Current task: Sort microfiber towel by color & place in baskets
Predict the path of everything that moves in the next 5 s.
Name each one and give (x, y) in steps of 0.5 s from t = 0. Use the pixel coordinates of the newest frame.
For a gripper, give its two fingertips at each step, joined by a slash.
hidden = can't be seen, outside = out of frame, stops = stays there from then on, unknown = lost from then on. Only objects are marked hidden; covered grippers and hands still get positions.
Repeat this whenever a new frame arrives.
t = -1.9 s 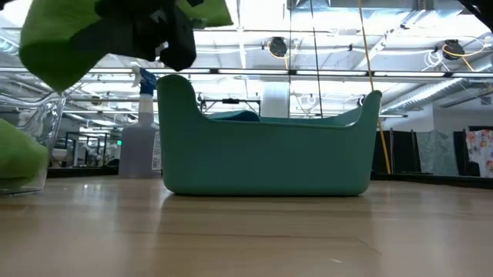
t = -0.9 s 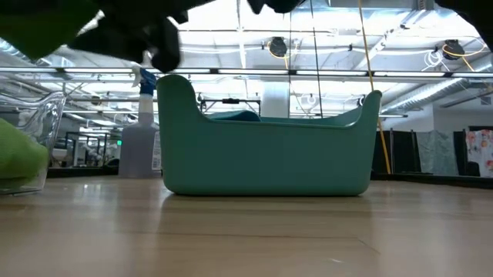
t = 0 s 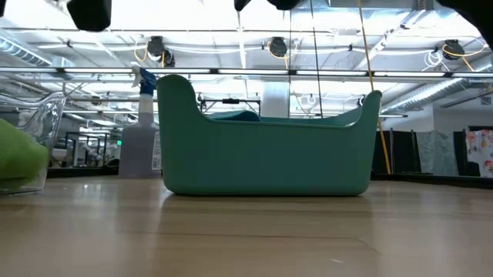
green microfiber towel with white tag: hidden hidden hidden hidden hidden hidden hidden hidden (42, 6) (32, 7) (21, 5)

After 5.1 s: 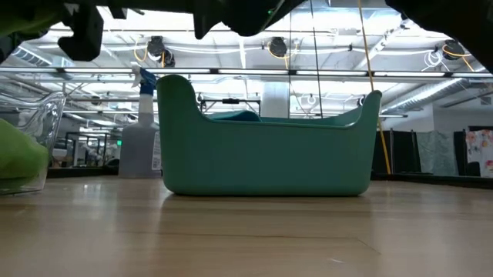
green microfiber towel with white tag: (19, 5) (17, 2) (14, 2) (8, 2) hidden hidden hidden (12, 115) (12, 100) (14, 113) (15, 129)
green microfiber towel: (15, 155) (15, 155) (15, 155) (15, 155) (15, 156) (14, 159) (13, 161) (11, 163) (8, 162) (8, 162) (8, 167)

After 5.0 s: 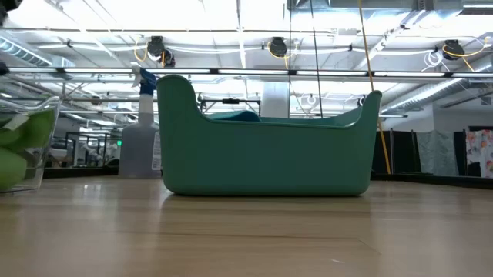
robot's left gripper: outside outside outside outside outside outside (202, 51)/(200, 50) (193, 75)/(191, 74) (170, 93)/(168, 92) (149, 92)/(148, 90) (142, 89)/(140, 88)
robot's right gripper: outside outside outside outside outside (349, 20)/(348, 21) (382, 58)/(382, 58) (391, 75)/(391, 75) (389, 81)/(389, 81) (385, 80)/(385, 80) (389, 67)/(389, 67)

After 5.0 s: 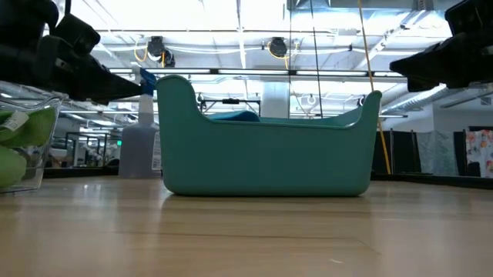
robot's left gripper: (142, 89)/(140, 88) (140, 82)/(139, 81) (139, 81)/(138, 80) (134, 85)/(133, 84) (128, 83)/(126, 82) (124, 80)/(123, 79) (122, 70)/(122, 70) (124, 77)/(124, 77) (122, 67)/(122, 67) stops
robot's right gripper: (389, 67)/(389, 67) (404, 48)/(404, 48) (398, 74)/(398, 74) (400, 71)/(400, 71) stops

